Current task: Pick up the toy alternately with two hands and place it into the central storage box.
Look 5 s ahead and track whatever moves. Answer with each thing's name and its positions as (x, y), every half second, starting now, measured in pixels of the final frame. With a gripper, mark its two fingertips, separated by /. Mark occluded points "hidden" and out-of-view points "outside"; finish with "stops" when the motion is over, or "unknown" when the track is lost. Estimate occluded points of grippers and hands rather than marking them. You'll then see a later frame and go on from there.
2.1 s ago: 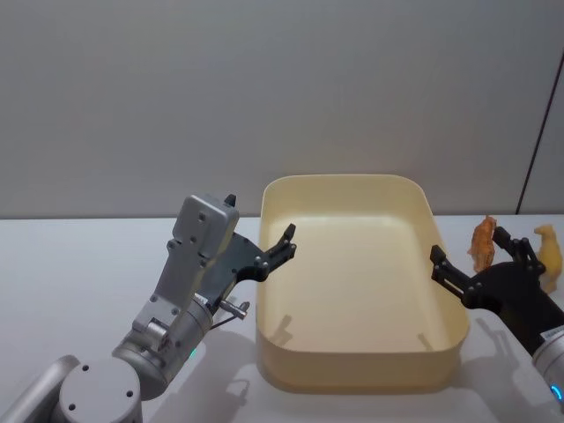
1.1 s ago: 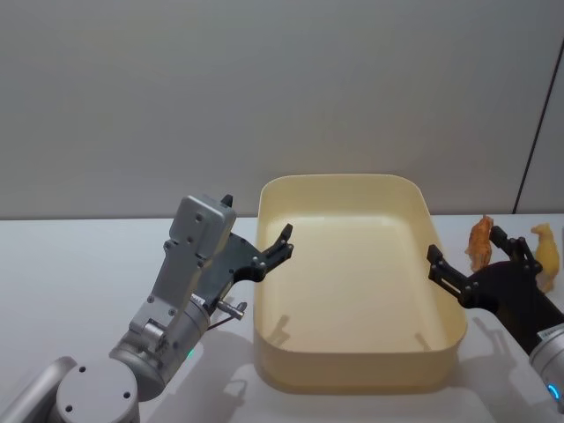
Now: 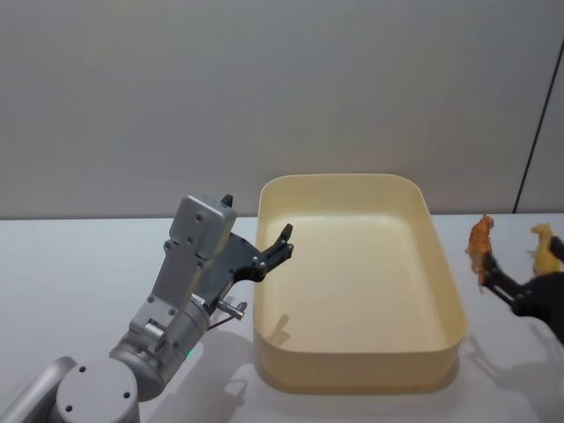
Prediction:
tan toy cow: (547, 256) (547, 256) (547, 256) (547, 256) (534, 254) (522, 252) (534, 233) (552, 210) (562, 188) (540, 185) (469, 188)
robot's right gripper: (487, 254)/(551, 239) (559, 265)/outside outside (532, 253)/outside (506, 255)/(557, 251) (508, 254)/(533, 252) (507, 254)/(529, 252) (527, 235)/(551, 233) outside (538, 197)/outside (460, 194)/(483, 188)

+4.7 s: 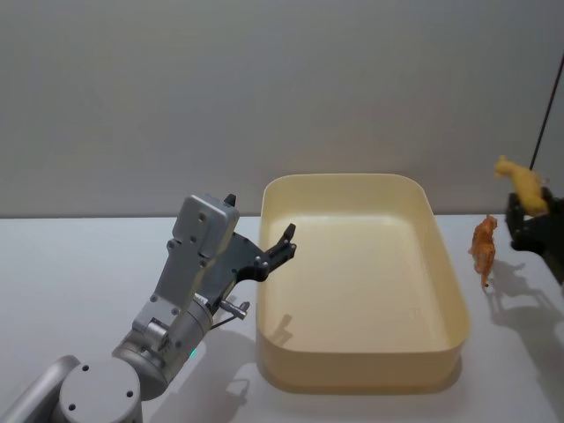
tan toy cow: (524, 188) (433, 189) (327, 290) stops
orange toy tiger: (482, 248) (482, 248) (482, 248) (482, 248) hidden hidden (482, 248) (482, 248) (482, 248) (475, 246) (465, 243)
robot's right gripper: (508, 195)/(532, 190) (424, 197)/(445, 190) (324, 211)/(360, 195) (294, 212)/(338, 191) (350, 195)/(397, 177) (438, 190)/(492, 178) (513, 216)/outside (496, 232)/(552, 224) (472, 238)/(525, 229) (448, 241)/(492, 233) (449, 240)/(471, 236)

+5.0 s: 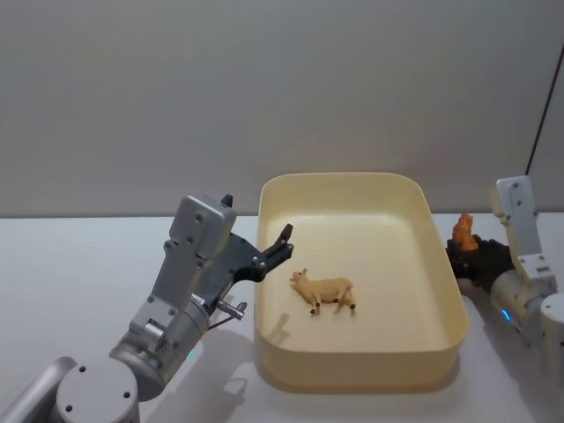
orange toy tiger: (465, 243) (469, 227) (473, 211) (443, 188) (376, 232) (335, 259) stops
robot's left gripper: (226, 200)/(283, 228) (226, 201)/(283, 228) (226, 200)/(283, 228) (226, 200)/(283, 228) (226, 200)/(283, 228) (226, 200)/(283, 228) (226, 200)/(283, 228) (230, 196)/(287, 223) (214, 194)/(269, 216) (178, 218)/(232, 233) (166, 231)/(218, 242)
robot's right gripper: (449, 240)/(471, 236) (464, 235)/(480, 231) (464, 213)/(480, 208) (428, 187)/(443, 182) (371, 192)/(391, 184) (358, 189)/(397, 174) (411, 172)/(458, 159) (437, 168)/(487, 156) (446, 167)/(496, 155) stops

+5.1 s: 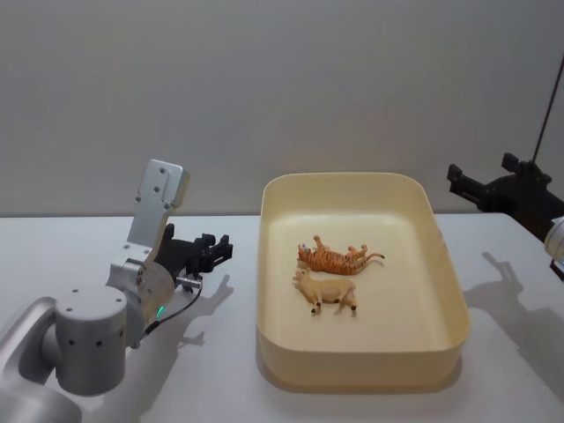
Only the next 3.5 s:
black toy animal: (197, 256) (197, 256) (192, 256) (199, 237) (210, 212) (221, 188) (272, 178) (299, 228)
robot's left gripper: (166, 233)/(217, 243) (160, 245)/(211, 252) (159, 253)/(199, 256) (168, 256)/(186, 257) (176, 227)/(192, 229) (211, 184)/(227, 188) (257, 168)/(273, 175) (301, 171)/(319, 182)

